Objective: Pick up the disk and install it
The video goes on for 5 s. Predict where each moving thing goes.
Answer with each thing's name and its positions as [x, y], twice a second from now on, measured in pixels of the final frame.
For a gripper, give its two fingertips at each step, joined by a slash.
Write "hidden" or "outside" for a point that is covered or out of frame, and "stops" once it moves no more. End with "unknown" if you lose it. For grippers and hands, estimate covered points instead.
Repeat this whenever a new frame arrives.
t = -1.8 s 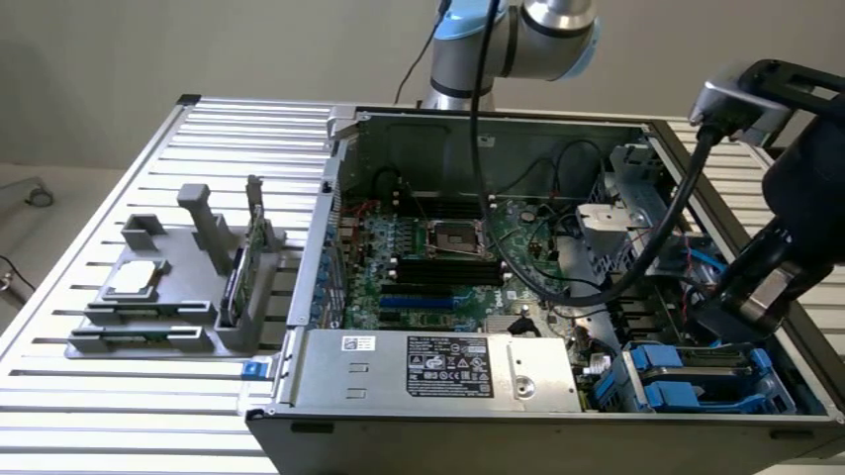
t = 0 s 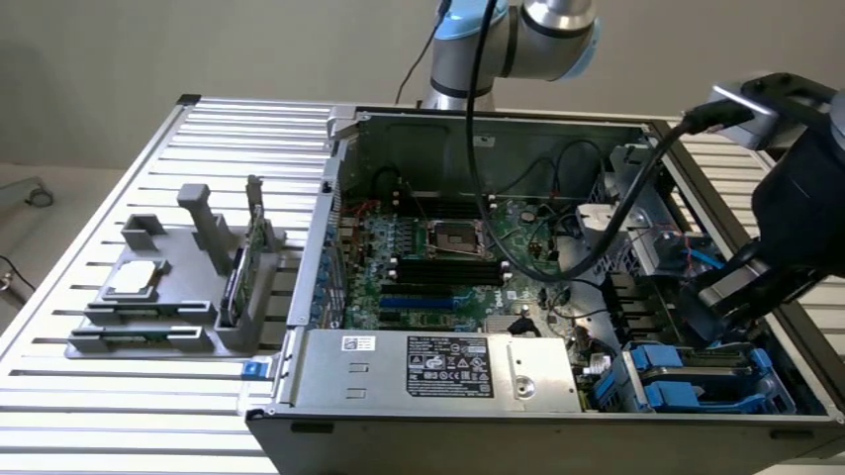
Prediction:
gripper: [705, 335]/[685, 345] [706, 338]/[684, 346] [707, 341]/[684, 347] [708, 344]/[683, 348] [709, 347]/[683, 349] [710, 350]/[683, 350] [711, 353]/[683, 351] [711, 356]/[683, 351] stops

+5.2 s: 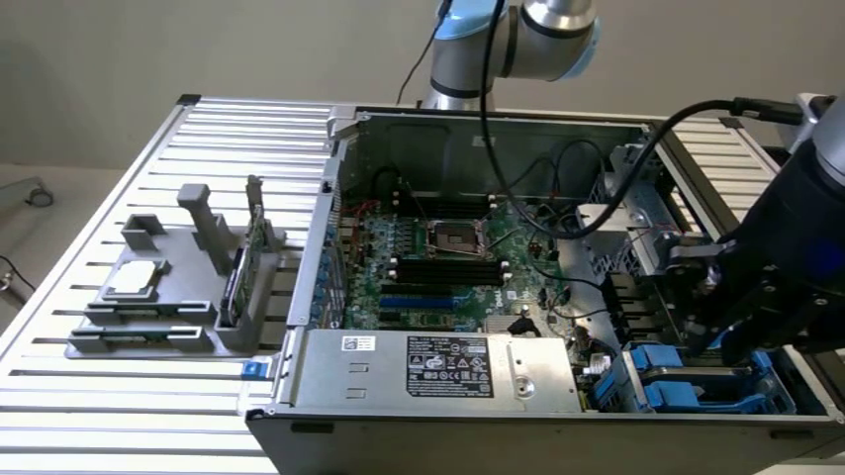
gripper: [718, 358]/[689, 349] [722, 358]/[692, 349] [726, 358]/[696, 348] [729, 358]/[700, 348] [733, 358]/[704, 347] [737, 358]/[708, 346] [742, 358]/[712, 346] [747, 357]/[718, 345] [753, 357]/[724, 344] [761, 356]/[731, 343] [768, 354]/[738, 341]

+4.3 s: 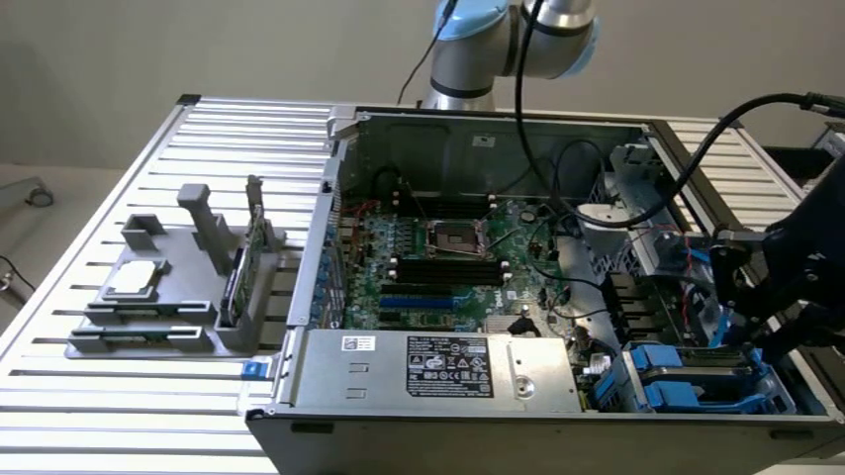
gripper: [757, 356]/[728, 343] [765, 355]/[735, 342] [770, 354]/[741, 340] [770, 356]/[741, 341] [768, 356]/[739, 341] [763, 352]/[735, 337] [756, 351]/[729, 336] [751, 350]/[724, 335] [747, 345]/[720, 330] stops

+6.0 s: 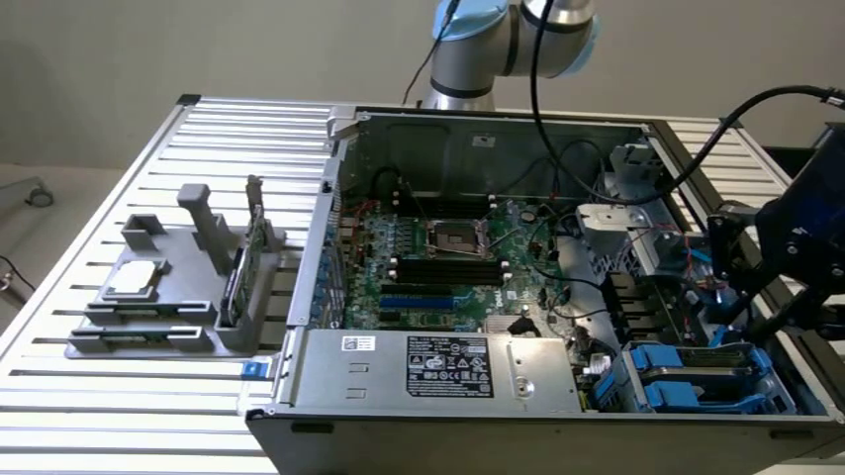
gripper: [749, 340]/[724, 324] [752, 345]/[726, 329] [754, 349]/[728, 331] [754, 350]/[729, 332] [756, 353]/[730, 335] [758, 359]/[733, 340] [755, 363]/[729, 344] [748, 364]/[723, 344] stops

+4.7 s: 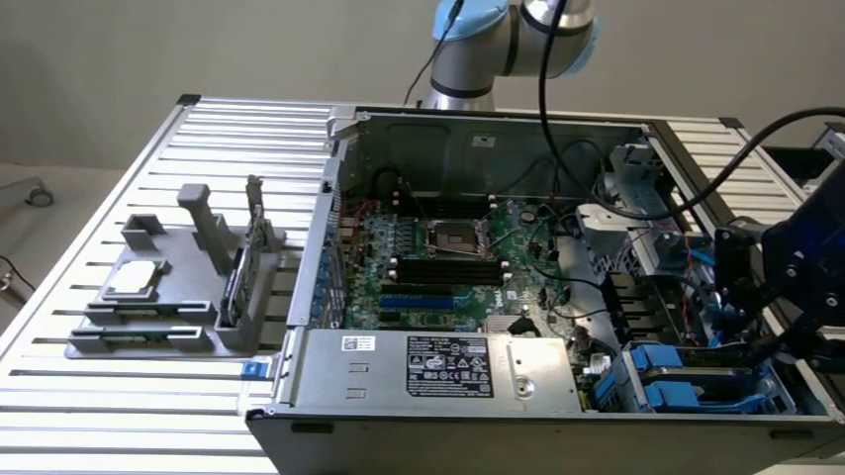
gripper: [745, 362]/[722, 342] [744, 361]/[722, 340] [744, 359]/[722, 338] [743, 358]/[722, 337] [738, 353]/[726, 341] [735, 350]/[729, 343] [734, 349]/[728, 342] [729, 346]/[723, 339] [723, 346]/[717, 339] stops

